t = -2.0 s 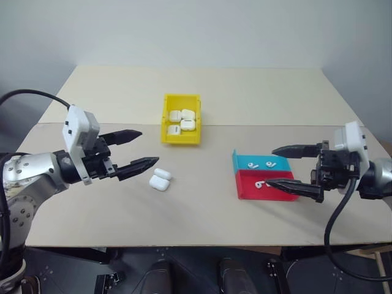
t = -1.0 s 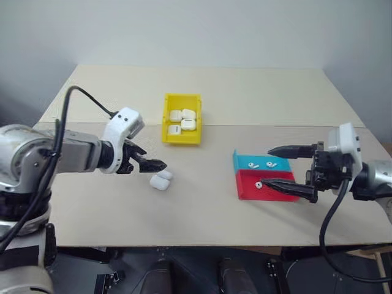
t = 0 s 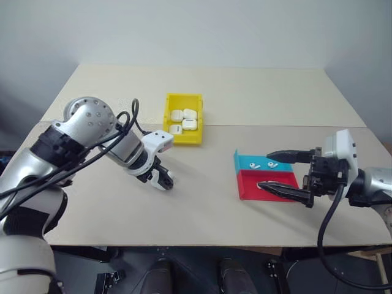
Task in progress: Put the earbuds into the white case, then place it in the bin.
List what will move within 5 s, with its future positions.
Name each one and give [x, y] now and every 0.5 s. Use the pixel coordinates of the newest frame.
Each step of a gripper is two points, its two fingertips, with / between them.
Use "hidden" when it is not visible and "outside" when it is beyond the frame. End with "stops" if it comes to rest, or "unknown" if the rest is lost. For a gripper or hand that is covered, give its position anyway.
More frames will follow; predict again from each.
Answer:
white earbud case: [161, 180] [161, 180] [161, 180] [159, 177] [182, 133] [197, 142] [206, 156] stops
left gripper: [154, 175]/[171, 186] [156, 179]/[175, 187] [154, 183]/[172, 189] [147, 183]/[164, 188] [180, 131]/[193, 148] [197, 138]/[208, 160] [206, 150]/[215, 176] [208, 149]/[217, 176] [207, 150]/[217, 177] stops
right gripper: [266, 156]/[257, 184] [265, 155]/[256, 183] [264, 157]/[254, 184] [265, 157]/[256, 184] [272, 156]/[265, 184] [266, 167]/[263, 193] [258, 180]/[259, 201] [258, 179]/[258, 192] [259, 181]/[261, 192] stops

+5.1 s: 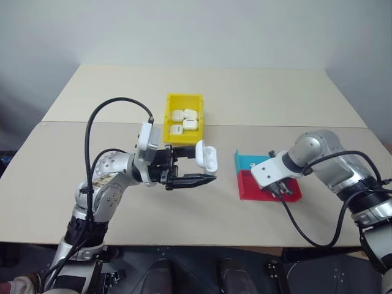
white earbud case: [206, 157] [212, 148] [217, 141] [218, 142] [215, 141] [208, 137] [201, 139] [198, 140] stops
white earbud: hidden hidden [249, 113] [231, 126] [221, 134] [213, 130] [205, 132] [201, 132] stops
white earbud: [255, 166] [255, 166] [254, 166] [253, 166] [252, 165] [251, 165] [251, 165] [250, 165] [249, 165] [247, 159] [245, 141]
left gripper: [206, 151]/[216, 178] [212, 143]/[221, 169] [217, 137]/[226, 163] [218, 138]/[227, 163] [215, 136]/[225, 162] [208, 132]/[219, 158] [200, 134]/[213, 159] [197, 134]/[211, 159] stops
right gripper: [260, 184]/[262, 189] [257, 136]/[255, 143] [247, 107]/[243, 115] [230, 120]/[225, 130] [235, 121]/[226, 144] [257, 125]/[254, 146] [247, 149]/[251, 160] [246, 156]/[250, 166] [246, 160]/[249, 166] [245, 156]/[247, 162] [244, 138]/[244, 145]

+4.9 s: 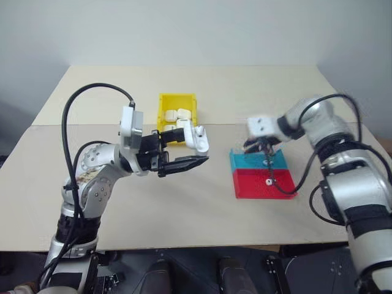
white earbud case: [197, 138] [202, 134] [209, 131] [211, 134] [213, 136] [218, 137] [224, 138] [222, 133] [216, 126] [188, 94] [184, 114]
white earbud: [200, 130] [206, 127] [214, 125] [216, 127] [218, 128] [223, 130] [227, 132] hidden hidden hidden hidden
white earbud: [244, 149] [250, 110] [221, 114] [217, 130] [216, 140] [222, 141] [228, 142] hidden hidden hidden hidden
left gripper: [195, 133]/[209, 157] [201, 129]/[214, 154] [208, 127]/[220, 151] [210, 129]/[221, 154] [212, 131]/[223, 156] [218, 133]/[228, 157] [223, 135]/[232, 157] [221, 128]/[230, 150] [214, 120]/[224, 141] [181, 96]/[198, 100] [176, 109]/[195, 109]
right gripper: [243, 146]/[244, 153] [249, 105]/[246, 115] [221, 111]/[216, 119] [218, 124]/[213, 133] [218, 130]/[213, 139] [227, 123]/[224, 129] [235, 115]/[235, 119] [228, 114]/[227, 117] [233, 116]/[232, 119] [243, 137]/[242, 140] [240, 138]/[239, 140]

